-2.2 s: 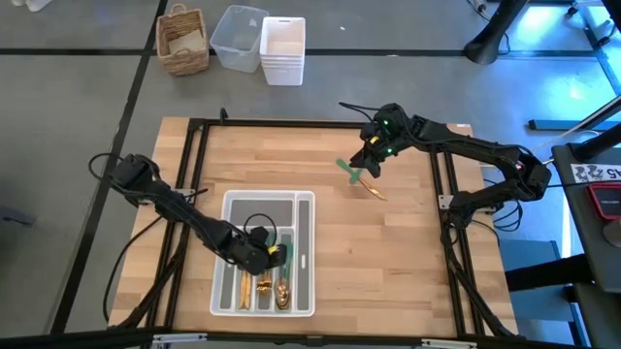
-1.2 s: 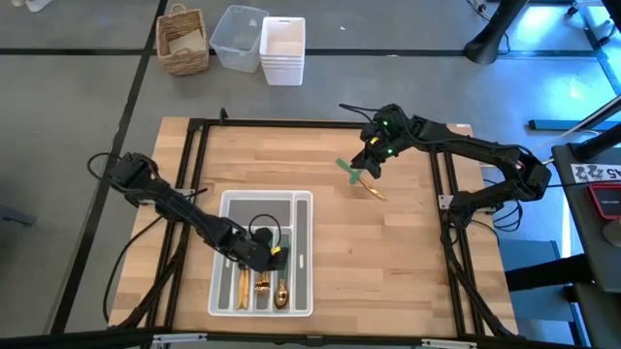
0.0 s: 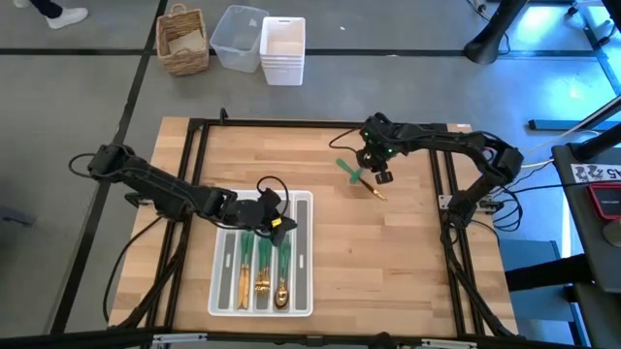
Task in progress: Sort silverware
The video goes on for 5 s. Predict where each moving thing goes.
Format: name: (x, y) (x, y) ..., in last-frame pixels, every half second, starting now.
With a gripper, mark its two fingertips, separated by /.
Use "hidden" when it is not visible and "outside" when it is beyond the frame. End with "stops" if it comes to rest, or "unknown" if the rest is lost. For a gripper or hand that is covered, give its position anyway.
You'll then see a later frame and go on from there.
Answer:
gold knife with green handle: (364, 164) (364, 164) (365, 163) (367, 163) (368, 162) (370, 164) (370, 165) (362, 166) (307, 202) (267, 232) (243, 258)
robot's left gripper: (295, 223)/(297, 226) (297, 211)/(299, 213) (297, 210)/(300, 212) (297, 210)/(299, 212) (297, 210)/(299, 212) (297, 210)/(299, 212) (298, 207)/(300, 209) (289, 185)/(291, 187) (250, 166)/(253, 167) (237, 163)/(240, 166) (236, 164)/(239, 166)
robot's right gripper: (367, 168)/(365, 161) (368, 169)/(365, 163) (364, 162)/(361, 157) (364, 164)/(361, 158) (367, 168)/(366, 166) (366, 168)/(366, 167) (367, 165)/(367, 164) (350, 181)/(350, 180) (311, 217)/(311, 216) (265, 226)/(266, 226) (240, 249)/(241, 248)

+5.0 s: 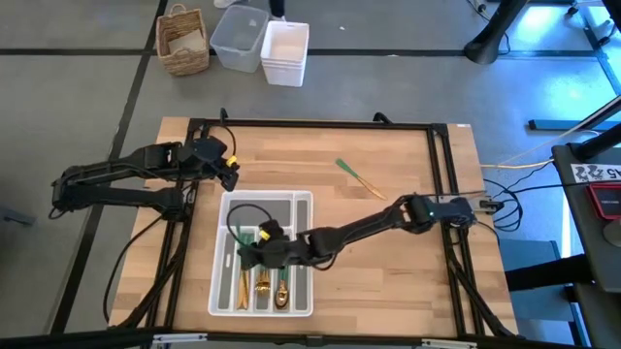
gold knife with green handle: (243, 258) (244, 264) (245, 267) stops
robot's left gripper: (236, 164)/(239, 166) (235, 164)/(238, 167) (235, 165)/(238, 167) (235, 165)/(238, 167) (235, 165)/(238, 167) (234, 165)/(237, 168) (233, 166)/(236, 168) (251, 160)/(253, 162) (307, 159)/(308, 161) (358, 167)/(359, 169) (363, 165)/(362, 169)
robot's right gripper: (240, 249)/(241, 248) (244, 256)/(246, 256) (247, 260)/(249, 260) (248, 260)/(249, 260) (247, 260)/(251, 260) (240, 258)/(245, 258) (243, 243)/(248, 240) (279, 193)/(284, 187) (375, 137)/(381, 130) (404, 145)/(410, 138) (409, 162)/(415, 159)

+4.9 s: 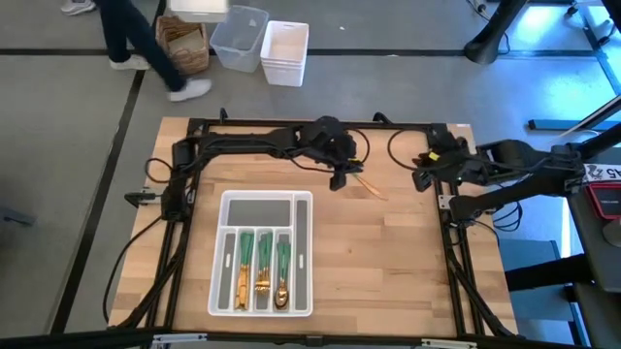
robot's left gripper: (362, 166)/(362, 170) (359, 169)/(359, 172) (352, 172)/(352, 175) (313, 175)/(312, 178) (297, 169)/(297, 172) (296, 167)/(295, 170) (288, 163)/(287, 167) (255, 139)/(256, 143) (240, 148)/(241, 153) (240, 157)/(241, 161) (238, 157)/(239, 161)
robot's right gripper: (414, 159)/(420, 155) (396, 179)/(401, 176) (389, 176)/(395, 173) (362, 175)/(366, 172) (356, 177)/(360, 174) (356, 181)/(360, 178) (358, 181)/(358, 181) (355, 180)/(356, 180) (354, 182)/(356, 180) (354, 183)/(357, 182) (356, 186)/(359, 185)

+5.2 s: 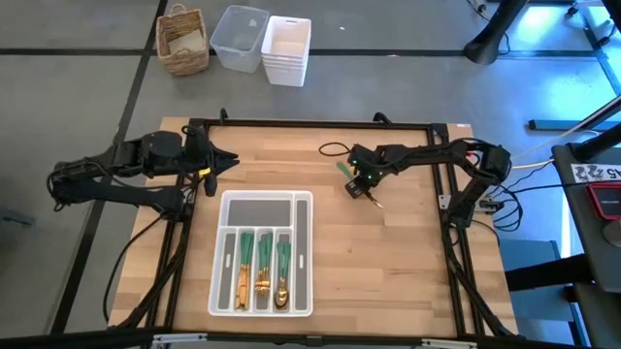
gold knife with green handle: (359, 185) (357, 186) (355, 187) (349, 194) (343, 204) (340, 212) stops
robot's left gripper: (238, 157)/(239, 161) (238, 157)/(239, 161) (238, 157)/(239, 161) (238, 158)/(239, 162) (239, 158)/(240, 162) (269, 157)/(270, 161) (302, 165)/(304, 169) (334, 186)/(334, 190) (339, 201)/(338, 205) (339, 204)/(334, 212) (336, 207)/(333, 212)
robot's right gripper: (360, 188)/(363, 186) (355, 185)/(358, 183) (352, 184)/(355, 182) (353, 188)/(356, 187) (344, 204)/(344, 204) (338, 212)/(339, 211) (335, 212)/(338, 209) (349, 186)/(352, 184) (370, 164)/(373, 161) (377, 165)/(379, 162) (376, 165)/(379, 162)

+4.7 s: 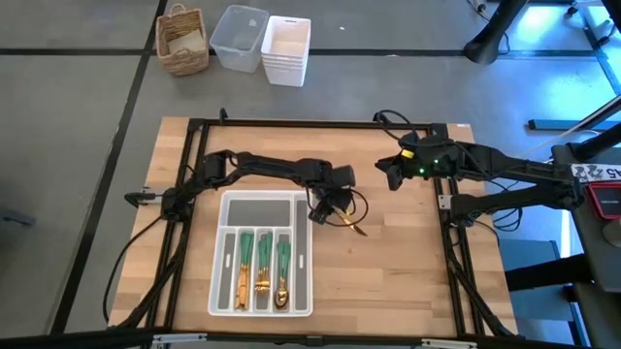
robot's left gripper: (339, 204)/(335, 211) (335, 208)/(332, 212) (335, 211)/(335, 212) (349, 204)/(349, 204) (350, 204)/(349, 206) (349, 208)/(345, 213) stops
robot's right gripper: (376, 164)/(379, 162) (376, 165)/(379, 162) (376, 165)/(379, 162) (380, 163)/(383, 160) (387, 160)/(390, 157) (387, 160)/(389, 157) (398, 157)/(400, 153) (412, 162)/(414, 158) (404, 174)/(406, 171) (401, 179)/(403, 176) (401, 179)/(403, 176)

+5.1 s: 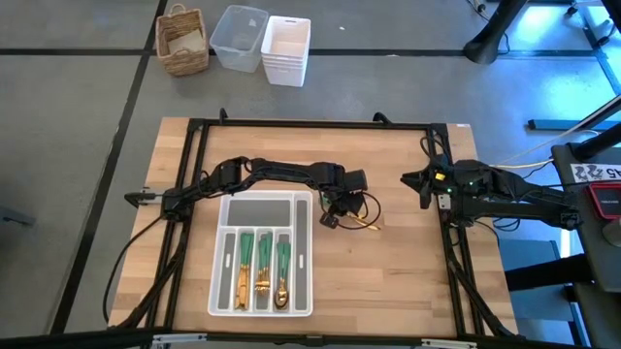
gold knife with green handle: (349, 212) (353, 210) (345, 216) (337, 230) (327, 239) (320, 243) (307, 244) (281, 252) (247, 262) (241, 265) (244, 268)
robot's left gripper: (346, 211)/(345, 213) (350, 208)/(349, 210) (343, 211)/(342, 213) (334, 230)/(333, 231) (321, 239)/(320, 240) (318, 241)/(317, 243) (308, 237)/(307, 238) (277, 248)/(275, 249) (237, 256)/(235, 257) (246, 259)/(243, 259) (256, 260)/(249, 262)

